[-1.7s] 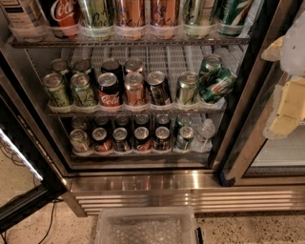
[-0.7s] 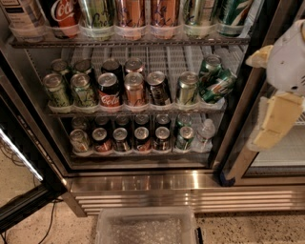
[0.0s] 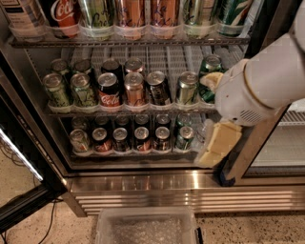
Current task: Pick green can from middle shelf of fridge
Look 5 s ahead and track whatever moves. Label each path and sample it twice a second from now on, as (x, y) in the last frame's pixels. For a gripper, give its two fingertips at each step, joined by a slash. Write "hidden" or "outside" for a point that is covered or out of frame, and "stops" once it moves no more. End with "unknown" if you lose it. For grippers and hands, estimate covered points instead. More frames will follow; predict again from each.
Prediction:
robot gripper: (200, 81)/(196, 163) (170, 79)/(164, 162) (147, 81)/(140, 164) (126, 85)/(121, 169) (106, 90)/(102, 174) (98, 98)/(88, 176) (93, 102)/(80, 166) (87, 99)/(73, 159) (85, 100)/(70, 154) (84, 98)/(67, 147) (89, 89)/(67, 136)

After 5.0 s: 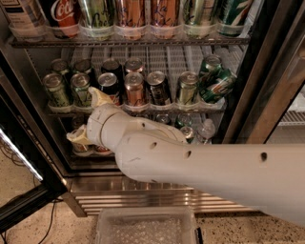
robot gripper: (89, 89)/(67, 136) (83, 81)/(57, 143) (79, 85)/(53, 147) (70, 99)/(50, 147) (60, 116)/(41, 151) (60, 116)/(34, 152) (64, 109)/(35, 141) (71, 101)/(40, 127) (76, 95)/(44, 120) (71, 92)/(39, 118) (67, 91)/(35, 117)

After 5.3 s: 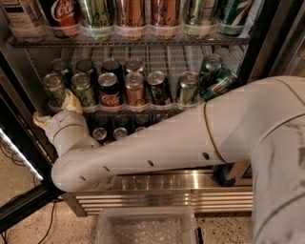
green LaCroix can: (57, 90) (57, 90) (58, 90) (58, 90) (58, 90) (58, 90) (56, 91) (53, 91) (51, 91) stops
third green LaCroix can: (84, 90) (86, 89) (87, 88) (89, 86) (91, 83) (89, 85) (88, 87) (86, 88) stops
fourth green LaCroix can: (87, 74) (88, 74) (89, 71) (90, 69) (91, 67) (90, 68) (90, 70) (88, 71) (87, 73) stops
robot gripper: (67, 90)/(35, 115) (70, 92)/(39, 116) (71, 90)/(42, 113) (72, 86)/(44, 108) (74, 81)/(44, 105) (72, 83)/(43, 105) (69, 85)/(43, 104) (66, 85)/(41, 104) (64, 84)/(39, 102) stops

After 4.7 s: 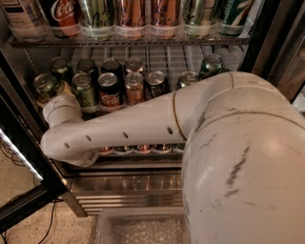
green LaCroix can: (50, 90) (50, 90) (50, 91) (50, 91) (50, 91) (51, 89) (51, 87) (51, 86) (52, 76) (62, 56) (62, 52)
second green LaCroix can: (63, 73) (64, 73) (64, 73) (64, 73) (64, 73) (65, 73) (66, 73) (66, 73) (63, 78) (59, 87) (57, 91)
third green LaCroix can: (85, 90) (85, 90) (85, 90) (86, 90) (86, 90) (89, 89) (90, 89) (90, 88) (91, 88) (86, 90) (84, 90)
robot gripper: (63, 82)/(39, 101) (63, 82)/(39, 101) (63, 82)/(39, 101) (64, 82)/(39, 101) (64, 82)/(40, 101) (65, 80)/(41, 98) (66, 78)/(41, 96) (66, 76)/(40, 94) (67, 68)/(41, 86) (78, 45)/(49, 70) (79, 40)/(48, 67)

